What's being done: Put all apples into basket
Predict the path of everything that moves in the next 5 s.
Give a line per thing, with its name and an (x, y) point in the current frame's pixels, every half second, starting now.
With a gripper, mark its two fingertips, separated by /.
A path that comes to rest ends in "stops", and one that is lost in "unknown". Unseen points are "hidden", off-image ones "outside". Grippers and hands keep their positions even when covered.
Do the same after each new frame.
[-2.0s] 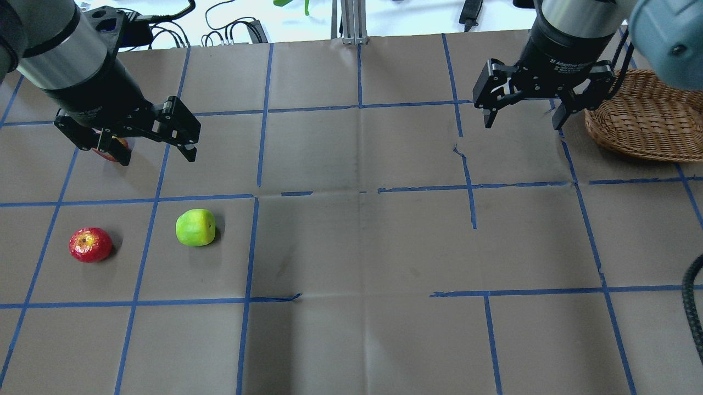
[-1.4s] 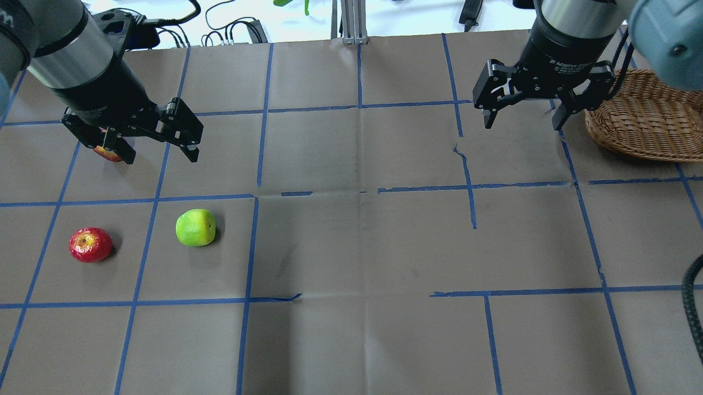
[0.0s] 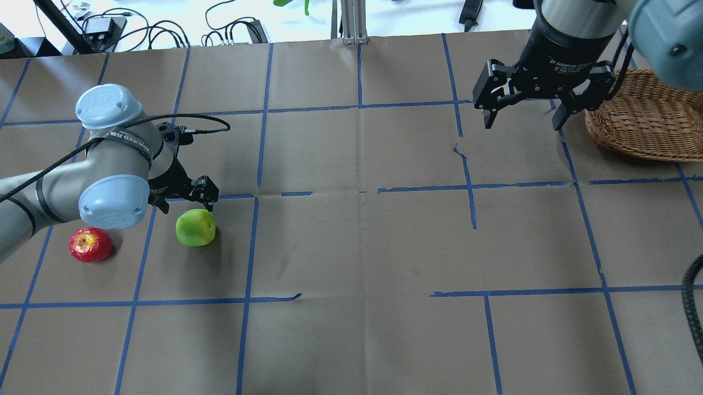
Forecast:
green apple: (196, 227) (195, 229) (194, 229) (194, 229) (199, 199) (292, 160) (350, 164) (357, 167) stops
robot's left gripper: (170, 210)/(210, 208) (167, 222)/(206, 219) (171, 229)/(210, 225) (177, 233)/(212, 229) (186, 202)/(215, 199) (276, 156)/(306, 158) (337, 163)/(365, 168) (341, 169)/(368, 175) (332, 139)/(372, 145) (197, 113)/(240, 110) (78, 169)/(119, 168)
robot's right gripper: (489, 124)/(551, 126) (489, 124)/(551, 126) (489, 124)/(551, 126) (489, 124)/(551, 126) (489, 124)/(551, 126) (489, 125)/(551, 127) (489, 125)/(552, 127) (489, 125)/(551, 127) (485, 125)/(547, 128) (424, 119)/(476, 125) (352, 125)/(393, 135)

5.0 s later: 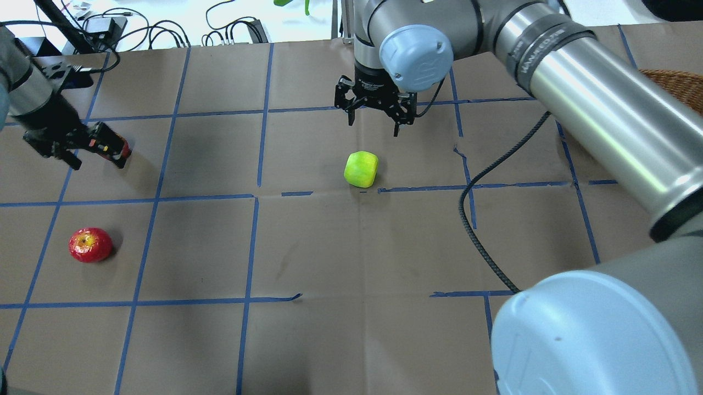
green apple: (360, 169) (360, 169) (360, 169) (361, 165) (424, 127) (555, 103) (679, 105) (697, 116) stops
red apple: (91, 245) (91, 245) (91, 245) (91, 245) (86, 241) (133, 211) (265, 205) (341, 185) (368, 177) stops
robot's left gripper: (83, 165)/(124, 164) (49, 219)/(87, 219) (63, 240)/(100, 240) (68, 242)/(104, 242) (70, 239)/(100, 238) (115, 202)/(149, 203) (249, 201)/(281, 203) (330, 178)/(361, 182) (353, 173)/(383, 177) (342, 158)/(381, 164) (205, 120)/(245, 124)
robot's right gripper: (355, 124)/(396, 134) (337, 146)/(374, 156) (344, 161)/(379, 170) (349, 162)/(376, 169) (409, 126)/(438, 129) (545, 102)/(577, 100) (664, 107)/(697, 100) (692, 118)/outside (687, 119)/outside (681, 107)/outside (574, 94)/(619, 92)

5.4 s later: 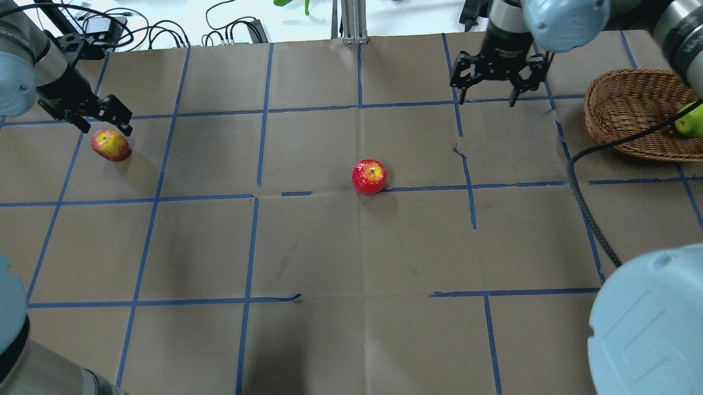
red apple: (369, 177) (369, 177) (369, 177) (368, 179) (411, 147) (509, 109) (622, 97) (648, 115) (666, 126) stops
red-yellow apple: (110, 145) (110, 145) (110, 145) (110, 145) (110, 142) (137, 126) (233, 115) (298, 147) (344, 170) (350, 171) (351, 171)
robot's left gripper: (92, 129)/(131, 132) (79, 126)/(114, 131) (88, 127)/(120, 131) (85, 143)/(117, 146) (95, 143)/(121, 145) (118, 122)/(142, 122) (224, 115)/(252, 117) (314, 161)/(340, 163) (333, 169)/(358, 171) (338, 165)/(363, 167) (311, 128)/(352, 128)
robot's right gripper: (465, 102)/(510, 105) (369, 135)/(410, 139) (355, 172)/(393, 173) (350, 181)/(385, 183) (383, 152)/(413, 155) (498, 105)/(531, 107) (613, 103)/(645, 97) (654, 125)/(682, 118) (658, 128)/(692, 120) (632, 113)/(671, 108) (515, 116)/(559, 118)

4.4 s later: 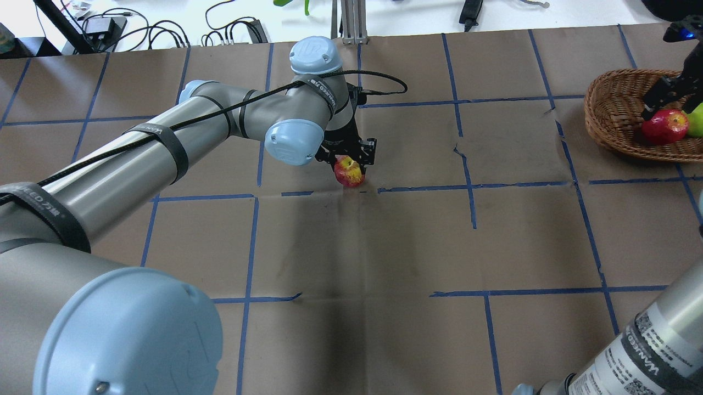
red-yellow apple: (349, 171) (351, 171) (351, 171) (351, 171) (351, 171) (351, 171) (393, 143) (456, 114) (590, 100) (651, 111) (650, 128)
robot's left gripper: (337, 169)/(362, 171) (322, 136)/(362, 137) (225, 110)/(273, 104) (154, 130)/(213, 124) (143, 144)/(204, 137) (143, 148)/(204, 141) (139, 147)/(200, 140) (134, 147)/(195, 140) (139, 148)/(200, 139) stops
robot's right gripper: (646, 118)/(684, 112) (538, 113)/(581, 112) (427, 123)/(469, 133) (348, 139)/(387, 150) (338, 153)/(374, 164) (338, 162)/(373, 172) (350, 157)/(375, 163) (440, 108)/(468, 110) (573, 99)/(600, 95) (643, 112)/(666, 104) (636, 130)/(660, 124)

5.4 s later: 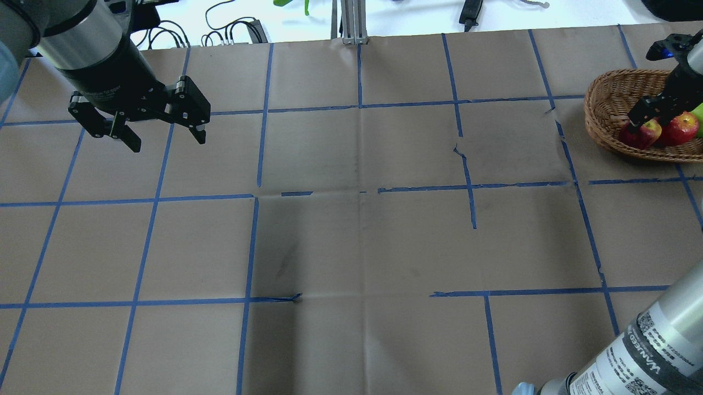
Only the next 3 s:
robot's right gripper: (632, 130)/(661, 123) (624, 107)/(665, 100) (578, 93)/(635, 95) (494, 101)/(559, 106) (466, 112)/(531, 115) (451, 121)/(516, 117) (458, 119)/(521, 110)

